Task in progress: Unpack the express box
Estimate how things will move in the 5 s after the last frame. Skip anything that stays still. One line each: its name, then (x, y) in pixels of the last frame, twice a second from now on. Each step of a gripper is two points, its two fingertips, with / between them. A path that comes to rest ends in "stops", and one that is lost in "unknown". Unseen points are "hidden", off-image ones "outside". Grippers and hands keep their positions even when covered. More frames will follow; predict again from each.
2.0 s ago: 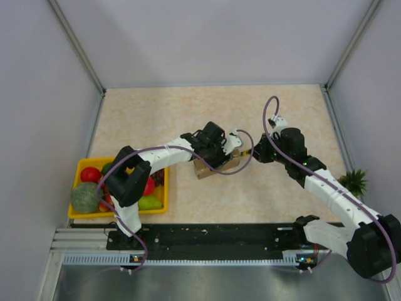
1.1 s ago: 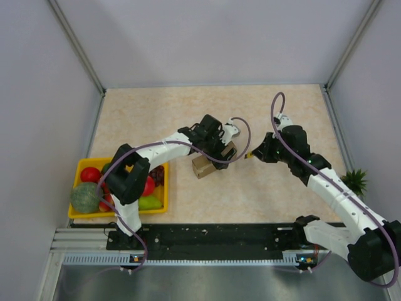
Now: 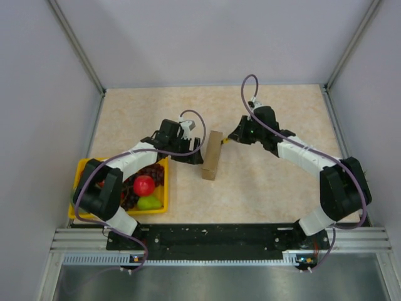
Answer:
brown cardboard box: (212, 156) (207, 157) (205, 157) (203, 157) (209, 155) (216, 152) (217, 151) (217, 154) (217, 158) stops
yellow utility knife: (236, 136) (223, 131) (224, 142) (219, 172) (229, 165) (242, 156) (251, 154) (257, 152) (262, 150) (255, 144) (254, 144)
robot's left gripper: (189, 159)/(203, 162) (193, 163)/(206, 166) (171, 122)/(191, 124) (196, 131)/(208, 133) (205, 140)/(216, 143) (215, 143)/(225, 151) (213, 138)/(224, 150) (219, 148)/(228, 159) (215, 154)/(219, 163) stops
robot's right gripper: (230, 137)/(231, 137) (214, 136)/(215, 136) (224, 134)/(225, 134) (208, 175)/(209, 175) (225, 167)/(226, 166) (239, 152)/(240, 152) (243, 152)/(244, 152) (255, 152)/(256, 152) (257, 150)/(258, 150) (250, 141)/(251, 141) (249, 142)/(250, 142)

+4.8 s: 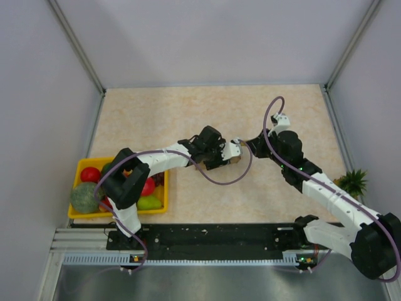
brown cardboard box: (217, 159) (217, 159) (217, 159) (217, 159) (217, 159) (217, 159) (217, 159) (217, 159) (219, 160) (221, 163) (223, 165)
yellow utility knife: (254, 144) (254, 145) (253, 146) (254, 146) (254, 146) (254, 146) (253, 146) (253, 146) (257, 148) (261, 152) (262, 155)
robot's left gripper: (216, 154)/(219, 165) (217, 155)/(219, 166) (217, 155)/(219, 166) (217, 155)/(219, 166) (217, 155)/(219, 166) (216, 155)/(219, 166) (216, 155)/(219, 166) (216, 155)/(218, 166) (217, 156)/(219, 167) (220, 158)/(222, 169) (222, 161)/(224, 171)
robot's right gripper: (249, 142)/(250, 142) (250, 143)/(251, 143) (250, 145)/(251, 145) (251, 143)/(252, 143) (250, 145)/(251, 145) (250, 144)/(250, 144) (250, 144)/(251, 144) (249, 144)/(250, 144) (250, 148)/(251, 148) (253, 151)/(253, 151) (255, 154)/(256, 154)

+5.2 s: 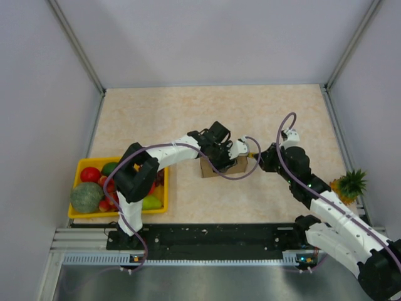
yellow utility knife: (263, 156) (263, 160) (271, 146) (271, 135) (262, 134) (259, 140) (259, 141) (259, 141) hidden hidden hidden
robot's left gripper: (222, 161)/(224, 171) (222, 161)/(224, 171) (221, 149)/(226, 167) (212, 124)/(223, 145) (175, 116)/(197, 123) (184, 135)/(204, 143) (209, 167)/(218, 175) (210, 177)/(218, 181) (205, 162)/(213, 162) (211, 163)/(217, 162) (213, 163)/(218, 161)
robot's right gripper: (256, 156)/(257, 156) (258, 159)/(259, 159) (265, 144)/(266, 144) (269, 135)/(270, 135) (256, 131)/(258, 132) (266, 134)/(280, 144) (245, 128)/(255, 133) (225, 144)/(230, 144) (232, 159)/(237, 160) (227, 152)/(232, 153) (222, 154)/(227, 155)

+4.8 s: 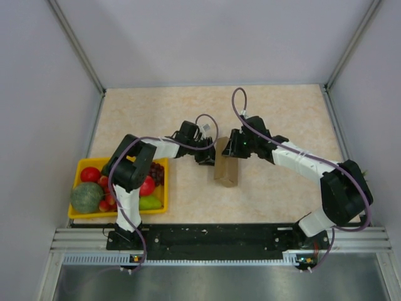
brown cardboard box: (226, 162) (219, 165) (218, 165) (217, 164) (217, 163) (216, 161) (215, 161) (213, 161) stops
robot's left gripper: (217, 164)/(222, 162) (190, 161)/(197, 158) (198, 160)/(206, 157) (203, 160)/(209, 158) (202, 159)/(207, 158) (202, 159)/(205, 158) (198, 158)/(200, 157) (191, 162)/(193, 161) (191, 162)/(199, 160) (197, 163)/(200, 161) (197, 162)/(197, 162)
robot's right gripper: (223, 154)/(228, 155) (216, 149)/(222, 150) (220, 158)/(234, 158) (215, 163)/(231, 161) (216, 162)/(230, 160) (218, 160)/(228, 159) (217, 160)/(228, 159) (218, 160)/(228, 159) (218, 160)/(228, 159) (217, 160)/(227, 159) (220, 158)/(238, 156)

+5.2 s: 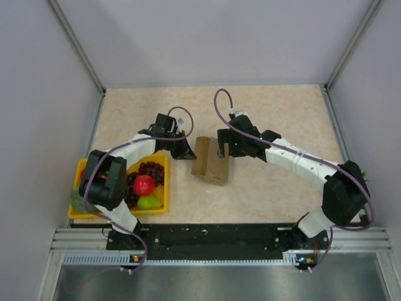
purple and white zigzag sponge: hidden hidden hidden (208, 158) (211, 155) (214, 159) (217, 166) (224, 166) (221, 164) stops
robot's left gripper: (196, 158)/(196, 158) (195, 157)/(195, 157) (194, 153)/(194, 153) (191, 149)/(191, 149) (190, 140)/(190, 140) (189, 143)/(189, 143) (189, 146)/(189, 146) (187, 153)/(187, 153) (185, 151)/(185, 151) (185, 150)/(186, 150) (186, 151)/(188, 150)
robot's right gripper: (219, 153)/(239, 151) (208, 158)/(227, 155) (209, 159)/(226, 157) (221, 160)/(238, 158) (233, 162)/(248, 162) (229, 157)/(241, 156) (217, 160)/(226, 160) (217, 157)/(224, 157) (221, 162)/(233, 161) (218, 158)/(231, 156) (216, 159)/(227, 157)

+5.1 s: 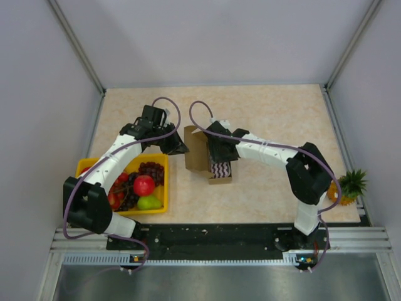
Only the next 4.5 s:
purple and white zigzag sponge: (220, 163) (217, 163) (216, 164) (215, 164) (216, 164) (219, 163) (215, 164) (214, 161) (214, 155) (215, 144)
robot's right gripper: (215, 161)/(227, 159) (217, 164)/(226, 163) (220, 163)/(221, 163) (219, 154)/(219, 154) (216, 160)/(224, 159) (215, 163)/(227, 162) (217, 164)/(218, 164) (219, 163)/(219, 163) (220, 154)/(220, 154) (223, 144)/(223, 144)

